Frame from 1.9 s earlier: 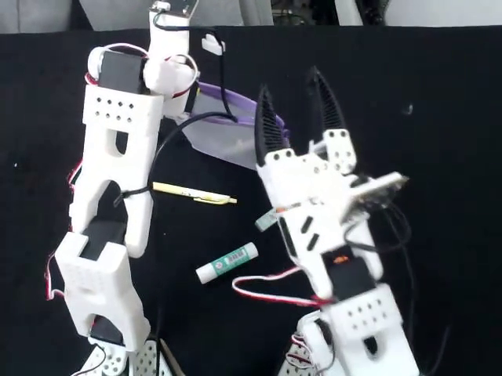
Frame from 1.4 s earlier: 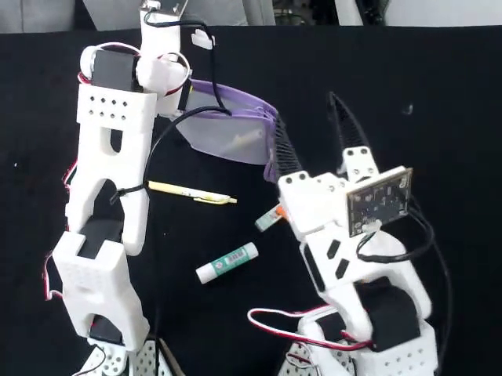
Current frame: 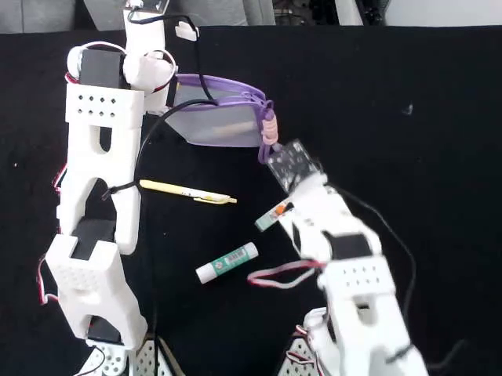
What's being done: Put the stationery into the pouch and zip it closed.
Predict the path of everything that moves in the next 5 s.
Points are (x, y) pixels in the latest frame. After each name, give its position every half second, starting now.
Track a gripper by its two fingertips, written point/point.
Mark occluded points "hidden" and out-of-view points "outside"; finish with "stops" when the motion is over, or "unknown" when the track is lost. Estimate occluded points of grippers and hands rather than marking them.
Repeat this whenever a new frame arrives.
purple mesh zipper pouch: (218, 112) (218, 110) (218, 110) (218, 110) (218, 110) (218, 110) (219, 111) (229, 114) (253, 117) (255, 119) (256, 119)
black and orange pen: (318, 246) (316, 257) (315, 263) (314, 264) (310, 223) (305, 182) (297, 142) (282, 117) (300, 128) (283, 122) (274, 116)
left gripper: (170, 103)/(173, 96) (170, 103)/(173, 96) (170, 103)/(173, 96) (170, 103)/(173, 96) (170, 103)/(173, 96) (170, 103)/(173, 96) (172, 104)/(175, 96) (186, 108)/(189, 100) (213, 114)/(217, 106) (217, 115)/(221, 107) (219, 116)/(223, 108)
right gripper: (276, 186)/(313, 163) (281, 227)/(312, 205) (283, 245)/(308, 229) (276, 242)/(285, 236) (277, 202)/(287, 196) (277, 162)/(288, 156) (273, 123)/(285, 116) (262, 100)/(278, 90) (296, 117)/(317, 107) (280, 108)/(301, 102) (268, 99)/(289, 94)

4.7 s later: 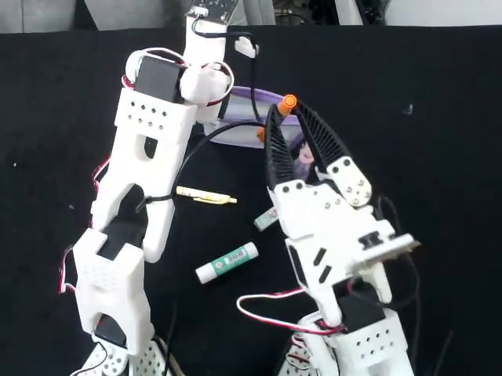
purple mesh zipper pouch: (256, 119) (257, 118) (258, 118) (259, 117) (259, 117) (259, 117) (260, 116) (260, 117) (252, 115) (218, 105) (211, 103)
black and orange pen: (276, 119) (272, 114) (268, 108) (270, 113) (279, 107) (283, 109) (288, 130) (310, 177) (340, 219) stops
left gripper: (219, 116)/(223, 108) (219, 116)/(223, 108) (219, 116)/(223, 108) (216, 115)/(220, 107) (215, 114)/(219, 106) (215, 114)/(219, 106) (216, 114)/(220, 106) (216, 114)/(220, 106) (204, 111)/(208, 103) (170, 101)/(173, 93) (162, 99)/(165, 92)
right gripper: (274, 105)/(295, 100) (264, 96)/(285, 90) (255, 87)/(275, 81) (257, 91)/(275, 86) (267, 83)/(284, 78) (272, 85)/(288, 80) (272, 101)/(292, 94) (275, 107)/(314, 94) (287, 118)/(327, 109) (317, 156)/(355, 152) (310, 183)/(344, 173)

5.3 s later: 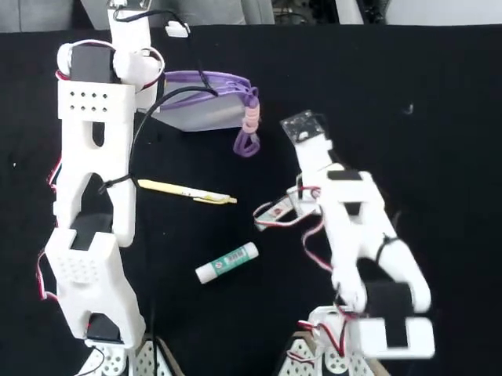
purple mesh zipper pouch: (206, 102) (206, 102) (212, 104) (257, 111) (286, 120) (300, 131) (305, 130) (309, 130) (311, 133) (315, 134) (311, 131)
black and orange pen: (340, 219) hidden hidden (355, 125) (371, 98) (370, 129) (366, 125) (365, 121) (369, 116) (346, 122) (325, 129)
left gripper: (158, 99)/(161, 91) (158, 99)/(161, 91) (166, 100)/(169, 92) (210, 103)/(215, 95) (241, 110)/(246, 102) (263, 120)/(267, 112) (267, 120)/(272, 112) (271, 121)/(275, 113) (271, 123)/(276, 115) (274, 124)/(278, 116) (270, 121)/(275, 114)
right gripper: (306, 199)/(337, 186) (311, 211)/(322, 203) (326, 161)/(337, 157) (336, 92)/(352, 89) (367, 67)/(391, 68) (382, 108)/(413, 111) (380, 103)/(410, 106) (380, 99)/(409, 102) (382, 98)/(413, 103) (357, 100)/(386, 102) (335, 115)/(377, 112)

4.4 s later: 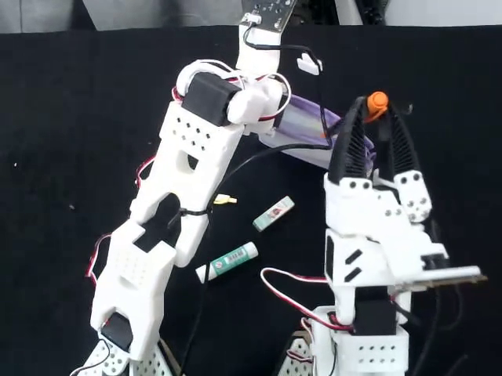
purple mesh zipper pouch: (316, 135) (312, 131) (301, 122) (268, 98) (239, 80) (200, 87) (172, 76) (143, 65) (132, 61) (132, 61) (155, 72)
black and orange pen: (351, 121) (329, 128) (301, 123) (261, 98) (229, 77) (191, 83) (160, 82) (128, 81) (115, 81) (115, 81) (146, 82)
yellow pen: (187, 192) (187, 192) (187, 192) (187, 192) (187, 192) (187, 192) (186, 192) (185, 191) (184, 191) (193, 188) (237, 156)
left gripper: (275, 125)/(279, 117) (271, 122)/(275, 114) (259, 113)/(263, 105) (223, 92)/(226, 84) (192, 80)/(192, 72) (156, 84)/(156, 76) (127, 82)/(126, 74) (98, 80)/(97, 72) (86, 79)/(85, 71) (86, 79)/(85, 71) (114, 80)/(114, 72)
right gripper: (362, 97)/(388, 100) (339, 112)/(379, 110) (344, 123)/(394, 120) (349, 141)/(401, 139) (322, 146)/(368, 144) (303, 161)/(344, 156) (260, 176)/(296, 163) (218, 191)/(248, 170) (201, 200)/(217, 184) (203, 196)/(212, 188) (242, 166)/(250, 161)

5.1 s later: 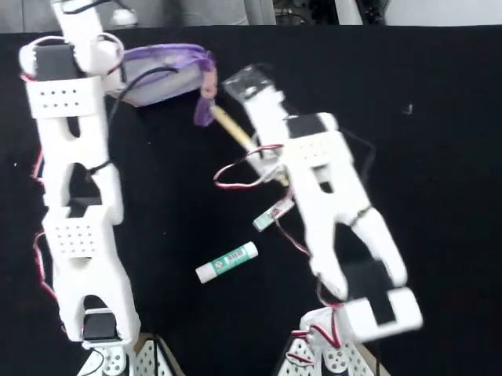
purple mesh zipper pouch: (163, 75) (202, 90) (223, 111) (222, 114) (221, 114) (218, 113) (216, 111) (215, 111) (214, 112) (207, 112) (201, 110)
black and orange pen: (157, 83) (197, 103) (217, 123) (219, 123) hidden hidden hidden hidden hidden (202, 123) (201, 121)
yellow pen: (250, 146) (298, 99) (320, 56) (285, 69) (251, 59) (231, 45) (226, 38) (239, 48) (257, 62) (314, 131) (363, 196)
left gripper: (123, 80)/(123, 72) (160, 85)/(162, 77) (180, 103)/(184, 96) (181, 107)/(184, 99) (181, 107)/(184, 99) (179, 107)/(183, 99) (176, 105)/(179, 97) (174, 105)/(177, 97) (171, 105)/(174, 97) (164, 105)/(167, 97) (154, 104)/(157, 96)
right gripper: (255, 157)/(263, 152) (304, 127)/(314, 123) (312, 95)/(327, 94) (265, 100)/(285, 97) (236, 86)/(253, 82) (222, 74)/(237, 69) (218, 65)/(234, 60) (219, 70)/(241, 63) (220, 78)/(251, 69) (224, 73)/(261, 60) (294, 66)/(334, 56)

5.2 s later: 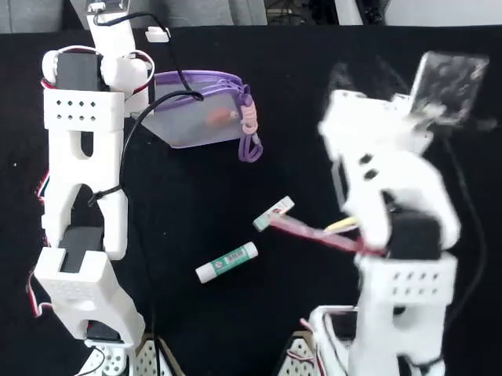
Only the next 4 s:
purple mesh zipper pouch: (200, 109) (198, 109) (203, 109) (207, 110) (208, 110) (208, 110) (208, 110) (208, 110) (219, 112)
black and orange pen: (201, 120) (199, 120) (203, 121) (206, 123) (207, 123) (207, 123) (207, 123) (207, 123) (216, 125)
yellow pen: (374, 211) (374, 211) (374, 211) (374, 211) (374, 213) (374, 215) (359, 166) (344, 117) (326, 74)
left gripper: (150, 103)/(153, 95) (148, 103)/(151, 95) (154, 103)/(157, 95) (160, 103)/(163, 96) (161, 104)/(164, 97) (161, 106)/(164, 98) (161, 106)/(164, 98) (161, 106)/(164, 98) (176, 108)/(179, 100)
right gripper: (339, 65)/(380, 58) (416, 161)/(446, 179) (409, 173)/(436, 192) (401, 186)/(427, 206) (402, 194)/(419, 209) (405, 200)/(412, 210) (383, 142)/(394, 151) (362, 85)/(376, 92) (344, 35)/(363, 38)

